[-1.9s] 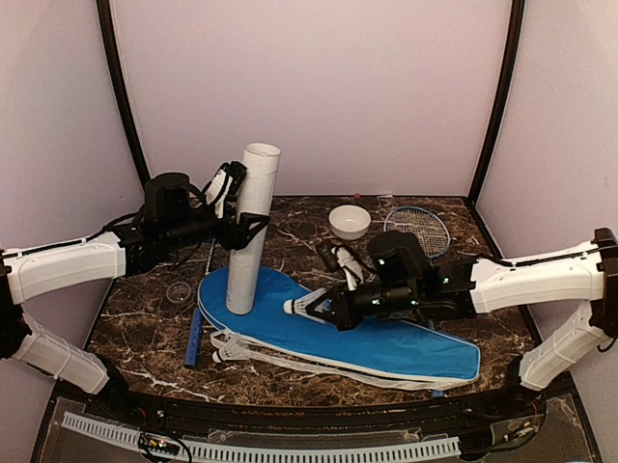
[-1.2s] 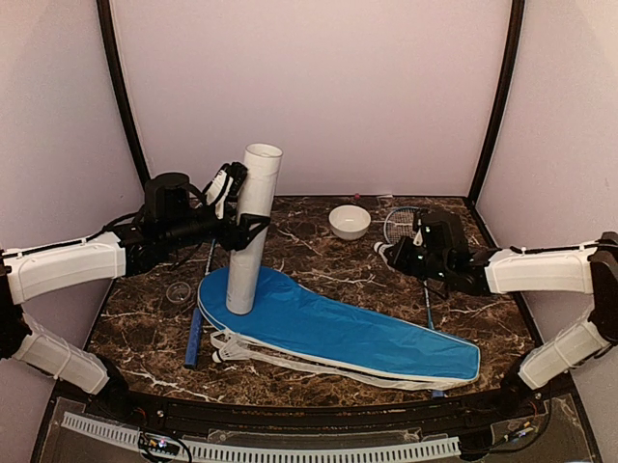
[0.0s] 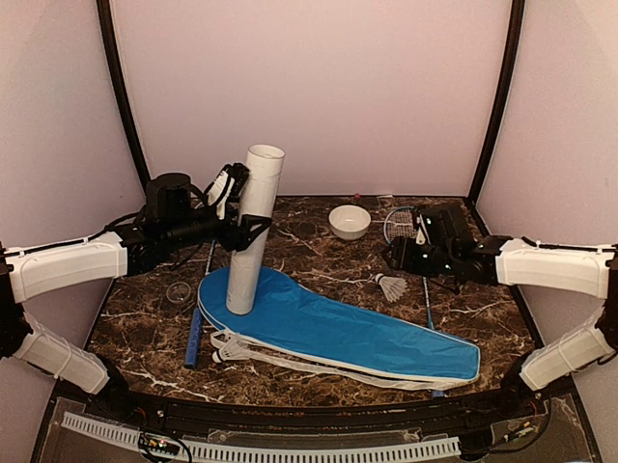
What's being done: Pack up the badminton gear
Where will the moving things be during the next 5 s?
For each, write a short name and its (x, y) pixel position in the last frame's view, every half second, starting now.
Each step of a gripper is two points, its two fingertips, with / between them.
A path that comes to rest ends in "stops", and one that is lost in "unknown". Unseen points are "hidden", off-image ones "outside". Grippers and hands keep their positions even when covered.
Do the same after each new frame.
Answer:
white shuttlecock tube: (253, 231) (253, 231) (253, 231) (262, 236) (272, 242) (279, 247) stops
white shuttlecock: (390, 287) (390, 287) (390, 287) (384, 250) (377, 213) (357, 182) (315, 164) (305, 160) (310, 166) (302, 164) (300, 165)
robot's left gripper: (252, 205)/(271, 222) (252, 205)/(271, 222) (252, 205)/(271, 222) (252, 205)/(271, 222) (269, 215)/(283, 236) (286, 226)/(298, 251) stops
robot's right gripper: (384, 253)/(406, 259) (369, 250)/(390, 244) (371, 281)/(386, 273) (378, 281)/(386, 277) (376, 222)/(384, 221) (345, 150)/(350, 152) (300, 135)/(306, 136) (297, 135)/(304, 136) (305, 141)/(314, 142) (284, 146)/(294, 145) (288, 150)/(298, 149)

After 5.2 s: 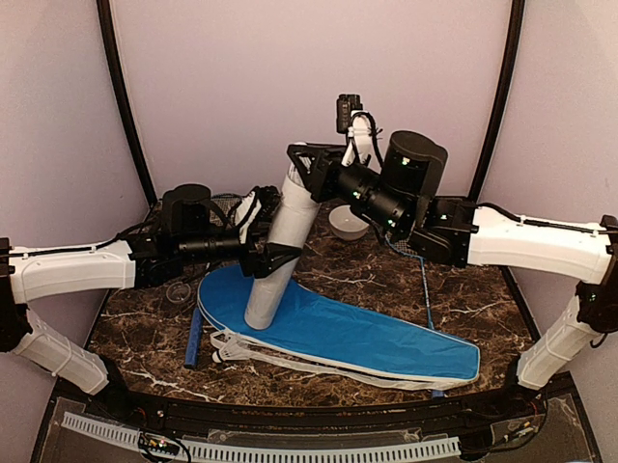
white shuttlecock tube: (282, 250) (282, 249) (283, 251) (285, 253) (285, 254) (290, 258) (299, 265) (308, 272) stops
white shuttlecock: (301, 166) (301, 165) (309, 169) (315, 173) (313, 171) (322, 180) (339, 199) (356, 217) stops
robot's left gripper: (288, 228)/(301, 253) (288, 227)/(301, 253) (289, 228)/(301, 253) (290, 229)/(303, 255) (292, 231)/(304, 257) (294, 232)/(305, 260) (309, 247)/(316, 279) (317, 256)/(322, 290) stops
robot's right gripper: (291, 149)/(301, 148) (291, 148)/(301, 146) (298, 152)/(308, 151) (306, 158)/(316, 157) (304, 171)/(322, 168) (303, 171)/(332, 165) (357, 142)/(375, 141) (345, 194)/(357, 189) (347, 200)/(354, 196) (356, 193)/(362, 190) (353, 191)/(359, 188)

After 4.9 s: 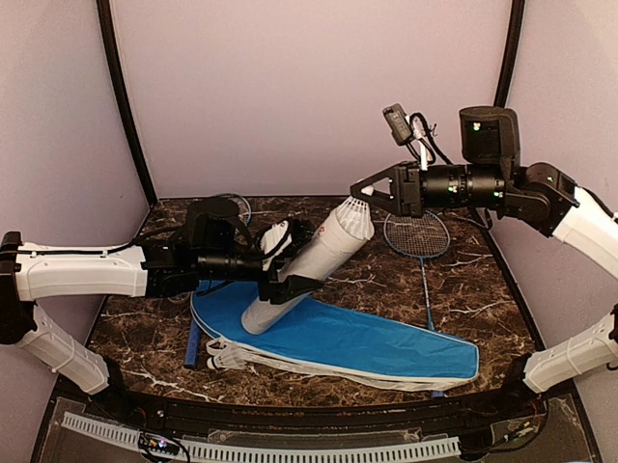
white shuttlecock tube: (307, 271) (305, 271) (303, 267) (299, 266) (297, 266) (296, 265) (296, 265) (295, 266) (281, 255) (266, 246) (260, 241)
white shuttlecock: (226, 360) (222, 363) (221, 363) (219, 366) stops
robot's left gripper: (315, 254)/(322, 287) (315, 254)/(322, 285) (312, 250)/(320, 280) (307, 246)/(317, 274) (307, 246)/(317, 274) (307, 246)/(316, 274) (307, 246)/(317, 274) (307, 246)/(316, 275) (301, 239)/(312, 265) (268, 218)/(283, 237) (264, 216)/(279, 233)
robot's right gripper: (353, 189)/(359, 187) (353, 193)/(360, 189) (343, 185)/(351, 181) (346, 200)/(354, 197) (346, 192)/(367, 185) (382, 186)/(391, 184) (368, 207)/(374, 205) (345, 210)/(350, 208) (347, 193)/(361, 187) (266, 281)/(280, 260) (228, 350)/(239, 338)

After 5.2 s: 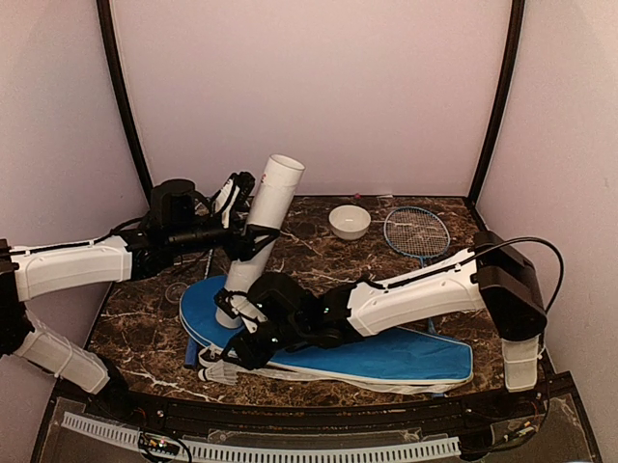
white shuttlecock: (218, 372) (214, 390) (214, 390) (213, 387) (219, 382) (225, 376) (296, 319) (374, 275) (384, 292) (387, 300) (388, 300)
robot's right gripper: (223, 358)/(235, 347) (222, 376)/(233, 366) (222, 386)/(232, 373) (224, 389)/(233, 374) (221, 386)/(227, 373) (234, 376)/(234, 375) (313, 312)/(313, 312) (386, 274)/(386, 273) (396, 293)/(396, 293) (395, 296)/(409, 294) (402, 281)/(426, 280)

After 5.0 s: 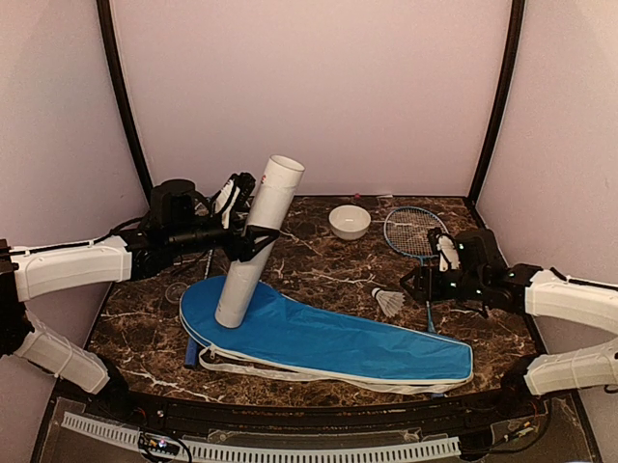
white shuttlecock tube: (258, 240) (258, 240) (258, 240) (258, 240) (262, 243) (274, 251) (281, 259) stops
white shuttlecock: (388, 300) (388, 300) (388, 300) (389, 301) (387, 270) (377, 205) (348, 163) (320, 156) (317, 160) (309, 168) (308, 173)
robot's left gripper: (262, 215)/(277, 234) (262, 215)/(277, 234) (262, 215)/(277, 234) (262, 215)/(277, 234) (262, 215)/(278, 234) (284, 231)/(296, 256) (288, 235)/(299, 261) stops
robot's right gripper: (402, 281)/(426, 280) (382, 274)/(404, 267) (372, 294)/(389, 284) (374, 299)/(385, 292) (371, 271)/(380, 267) (374, 183)/(381, 184) (338, 143)/(343, 143) (311, 138)/(319, 138) (311, 143)/(319, 143) (299, 157)/(307, 157) (298, 161)/(306, 161)

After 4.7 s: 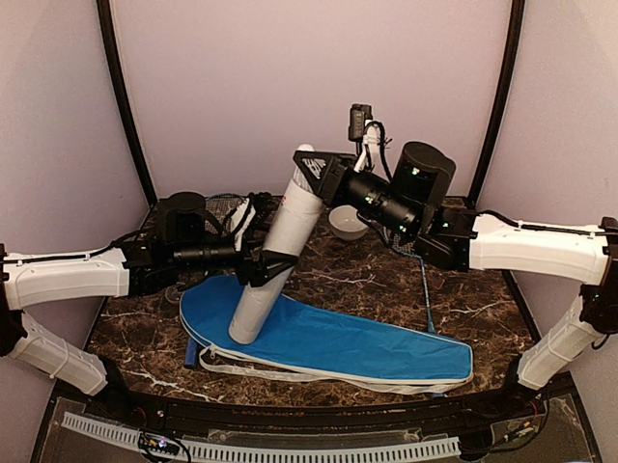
white shuttlecock tube: (277, 259) (276, 261) (276, 263) (281, 267) (288, 273) (291, 275) (291, 275) (290, 272) stops
white shuttlecock: (307, 170) (309, 176) (313, 183) (320, 188) (337, 207) (343, 215) (344, 214) (340, 207) (337, 204) (339, 207) (341, 209)
robot's left gripper: (285, 236)/(297, 261) (285, 238)/(297, 264) (288, 241)/(299, 269) (289, 242)/(299, 271) (298, 252)/(307, 284) (300, 255)/(308, 287) (301, 255)/(309, 287) (300, 253)/(309, 284) (298, 250)/(309, 280) stops
robot's right gripper: (296, 156)/(304, 156) (301, 166)/(311, 166) (297, 177)/(319, 175) (315, 173)/(343, 168) (330, 164)/(354, 160) (326, 198)/(345, 193) (337, 196)/(344, 194) (329, 184)/(337, 182) (325, 189)/(334, 187) (331, 195)/(339, 192) (332, 201)/(340, 199)

